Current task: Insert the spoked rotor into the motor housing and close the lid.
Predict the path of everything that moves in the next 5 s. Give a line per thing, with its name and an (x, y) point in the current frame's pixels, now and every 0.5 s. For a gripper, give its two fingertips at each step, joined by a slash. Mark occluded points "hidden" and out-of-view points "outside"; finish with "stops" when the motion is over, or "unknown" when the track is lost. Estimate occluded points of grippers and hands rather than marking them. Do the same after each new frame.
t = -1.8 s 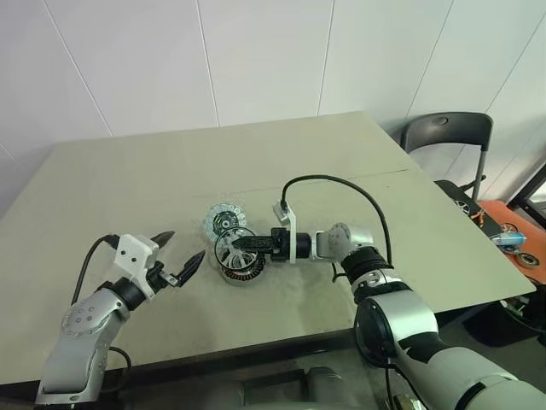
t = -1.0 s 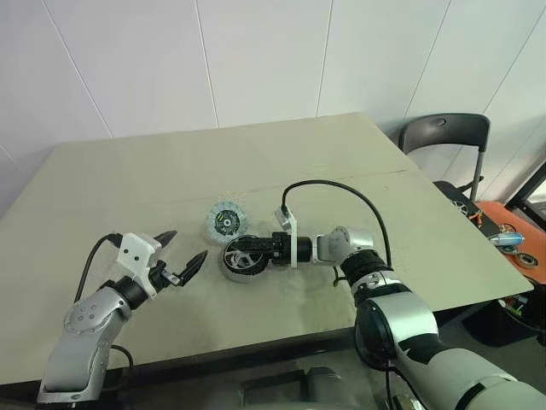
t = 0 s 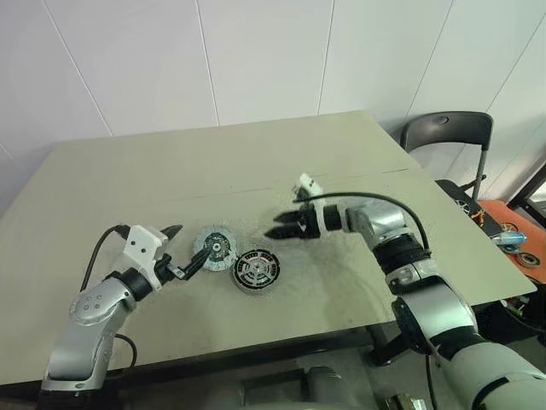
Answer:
spoked rotor: (256, 269) (255, 269) (256, 269) (257, 269) (255, 262) (251, 258) (232, 252) (229, 245) (229, 250) (229, 254) (231, 255)
round metal motor housing: (256, 272) (255, 272) (256, 272) (257, 272) (255, 267) (251, 264) (232, 258) (229, 251) (229, 255) stops
round grey motor lid: (216, 248) (216, 247) (217, 247) (217, 247) (213, 250) (209, 248) (194, 238) (192, 229) (190, 234) (187, 239) (189, 239)
right gripper: (264, 235)/(273, 220) (254, 250)/(260, 241) (253, 246)/(257, 240) (272, 279)/(267, 256) (272, 281)/(265, 255) (266, 277)/(260, 250) (245, 270)/(243, 247) (239, 264)/(241, 242) (245, 270)/(246, 243) (252, 276)/(251, 245) (245, 275)/(246, 245)

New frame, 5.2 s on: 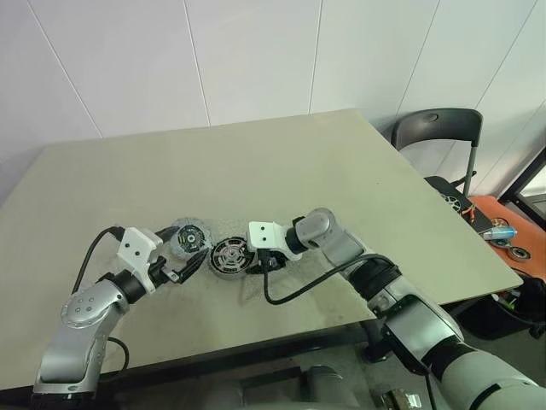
spoked rotor: (231, 255) (241, 244) (242, 243) (243, 242) (244, 240) (245, 237) (246, 234) (248, 236) (243, 236) stops
round metal motor housing: (231, 258) (241, 247) (241, 246) (242, 245) (244, 244) (244, 241) (245, 238) (247, 239) (242, 239) stops
round grey motor lid: (190, 238) (246, 204) (248, 204) (250, 203) (257, 204) (268, 206) (278, 208) (279, 209) (274, 209) stops
right gripper: (244, 271)/(246, 246) (240, 261)/(243, 238) (242, 258)/(245, 237) (244, 256)/(246, 236) (247, 255)/(248, 236) (247, 255)/(249, 237) (247, 255)/(249, 238) (241, 173)/(244, 168) (286, 198)/(290, 193) (290, 201)/(294, 195) (285, 206)/(290, 199)

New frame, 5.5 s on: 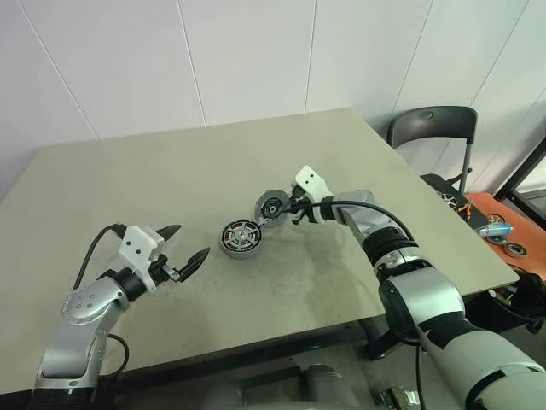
round grey motor lid: (272, 208) (256, 216) (242, 229) (241, 231) (241, 236) (240, 235) (239, 235) (238, 236) (242, 237) stops
right gripper: (281, 211)/(286, 203) (263, 212)/(267, 207) (246, 223)/(251, 219) (227, 235)/(243, 221) (228, 242)/(239, 231) (226, 239)/(238, 229) (224, 239)/(237, 228) (225, 241)/(237, 228) (229, 243)/(241, 225) (232, 248)/(245, 226) (233, 244)/(246, 224)

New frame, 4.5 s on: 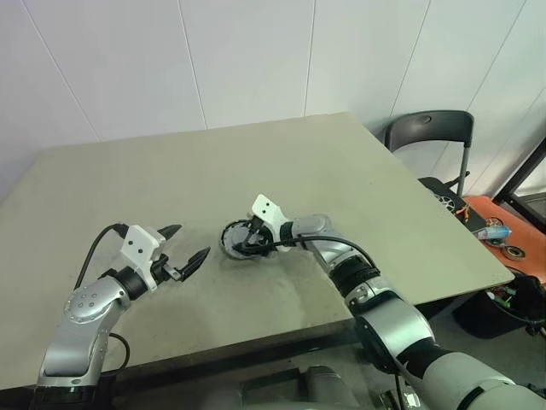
round metal motor housing: (241, 240) (243, 237) (243, 238) (244, 239) (246, 238) (252, 234) (255, 230) (257, 228) (257, 232) (254, 248) (250, 251)
round grey motor lid: (244, 241) (246, 238) (245, 236) (243, 235) (247, 233) (253, 230) (256, 227) (258, 225) (258, 229) (255, 244) (250, 248)
right gripper: (232, 248)/(245, 226) (233, 244)/(246, 224) (232, 241)/(245, 221) (231, 239)/(243, 220) (234, 239)/(246, 218) (241, 237)/(251, 215) (243, 233)/(254, 212) (245, 231)/(255, 210) (246, 235)/(255, 214) (244, 250)/(251, 227) (241, 255)/(247, 230)

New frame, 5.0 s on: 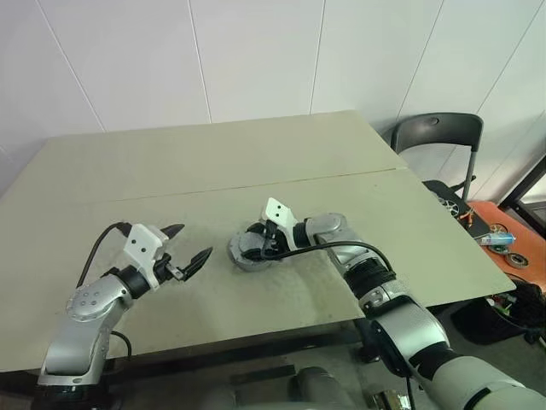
left gripper: (185, 225)/(213, 247) (186, 225)/(214, 248) (187, 225)/(214, 247) (187, 225)/(215, 247) (187, 225)/(215, 247) (198, 224)/(222, 242) (228, 221)/(240, 231) (258, 221)/(263, 224) (253, 236)/(257, 239) (256, 236)/(260, 239) (257, 235)/(261, 237)
right gripper: (241, 255)/(247, 230) (242, 252)/(248, 228) (244, 253)/(249, 229) (248, 253)/(253, 229) (248, 253)/(253, 229) (248, 254)/(252, 229) (248, 253)/(252, 229) (247, 253)/(252, 229) (247, 252)/(252, 228) (250, 251)/(257, 225) (259, 247)/(268, 224)

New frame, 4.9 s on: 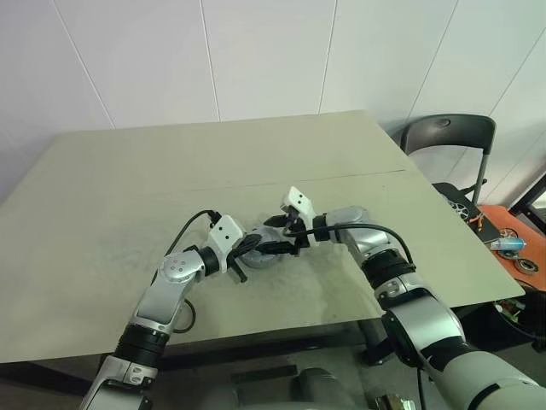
round metal motor housing: (260, 249) (258, 249) (256, 249) (250, 253) (243, 257) (239, 257) (238, 242) (234, 206) (236, 193) (238, 189) (234, 195)
round grey motor lid: (260, 244) (259, 244) (257, 245) (251, 251) (243, 256) (239, 255) (238, 237) (235, 200) (236, 187) (239, 183) (235, 190)
left gripper: (258, 235)/(262, 237) (255, 236)/(259, 237) (252, 235)/(257, 237) (250, 234)/(255, 236) (247, 228)/(251, 230) (240, 223)/(244, 225) (216, 204)/(220, 206) (203, 209)/(219, 212) (210, 214)/(233, 216) (218, 214)/(240, 215) (229, 209)/(248, 206)
right gripper: (255, 248)/(263, 223) (276, 242)/(288, 228) (261, 244)/(269, 239) (254, 255)/(267, 257) (254, 261)/(264, 263) (253, 261)/(261, 263) (249, 244)/(255, 250) (246, 212)/(248, 221) (250, 197)/(251, 209) (253, 194)/(254, 206) (249, 201)/(249, 212)

